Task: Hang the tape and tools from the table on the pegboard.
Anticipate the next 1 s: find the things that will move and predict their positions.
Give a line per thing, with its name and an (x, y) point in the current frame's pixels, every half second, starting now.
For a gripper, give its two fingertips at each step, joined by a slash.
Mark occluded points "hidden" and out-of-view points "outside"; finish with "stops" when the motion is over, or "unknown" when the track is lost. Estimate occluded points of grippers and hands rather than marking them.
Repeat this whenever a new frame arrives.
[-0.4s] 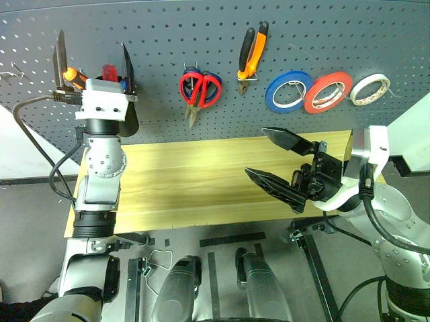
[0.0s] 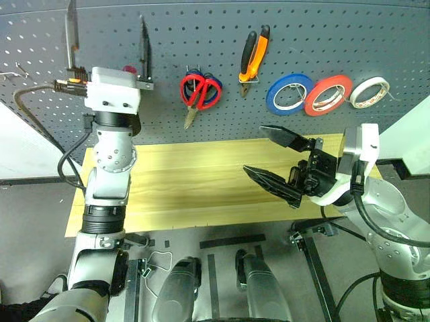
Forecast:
red-handled screwdriver: (126, 89) (150, 121) (145, 130)
left gripper: (72, 0)/(142, 15) (148, 143)/(191, 146) (169, 194)/(192, 207)
right gripper: (243, 166)/(259, 127) (253, 188)/(273, 164) (280, 206)/(305, 197)

